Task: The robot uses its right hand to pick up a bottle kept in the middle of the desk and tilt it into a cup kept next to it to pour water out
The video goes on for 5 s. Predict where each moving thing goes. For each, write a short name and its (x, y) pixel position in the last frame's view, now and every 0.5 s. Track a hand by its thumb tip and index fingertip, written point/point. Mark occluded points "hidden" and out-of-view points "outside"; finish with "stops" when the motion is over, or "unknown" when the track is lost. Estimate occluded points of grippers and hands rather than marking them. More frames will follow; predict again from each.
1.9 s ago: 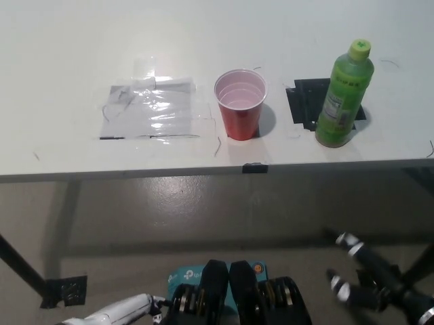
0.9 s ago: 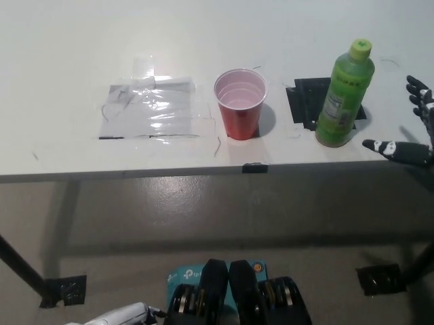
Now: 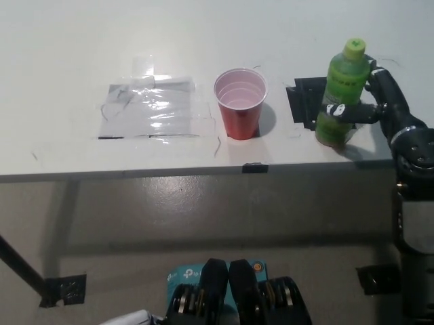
green plastic bottle: (342, 95) (343, 94) (345, 87) (360, 52) (327, 80) (303, 98) (311, 93) (295, 78) (307, 68) (311, 58) (300, 47)
right robot hand: (322, 108)/(363, 56) (320, 115)/(344, 78) (320, 100)/(343, 81) (345, 71)/(370, 47) (336, 104)/(331, 68) (314, 123)/(311, 83) (328, 118)/(319, 80) (321, 100)/(309, 66) (340, 88)/(322, 53) (347, 75)/(328, 42) (337, 62)/(318, 29)
left robot hand: (168, 322)/(159, 324) (173, 323)/(162, 324) (177, 324)/(166, 324) (177, 324)/(166, 324) (175, 322)/(165, 324) (174, 322)/(164, 324) (172, 322)/(162, 324) (172, 322)/(162, 324) (171, 321)/(160, 324) (169, 318)/(159, 324) (169, 318)/(158, 324)

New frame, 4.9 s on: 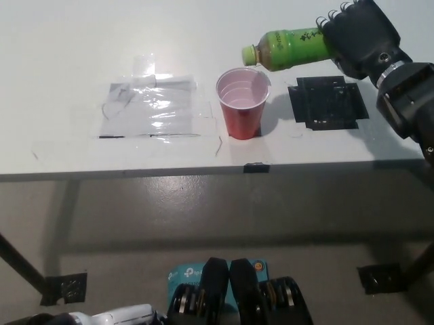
green plastic bottle: (298, 47) (313, 48) (307, 47) (299, 46) (283, 46) (294, 46) (318, 75) (315, 98) (315, 101) (320, 102) (323, 103)
right robot hand: (335, 62)/(317, 29) (350, 59)/(330, 28) (345, 56)/(322, 25) (337, 53)/(313, 24) (318, 55)/(298, 24) (310, 71)/(308, 35) (312, 101)/(328, 69) (300, 119)/(325, 93) (301, 119)/(324, 94) (305, 119)/(331, 94) (295, 137)/(341, 100)

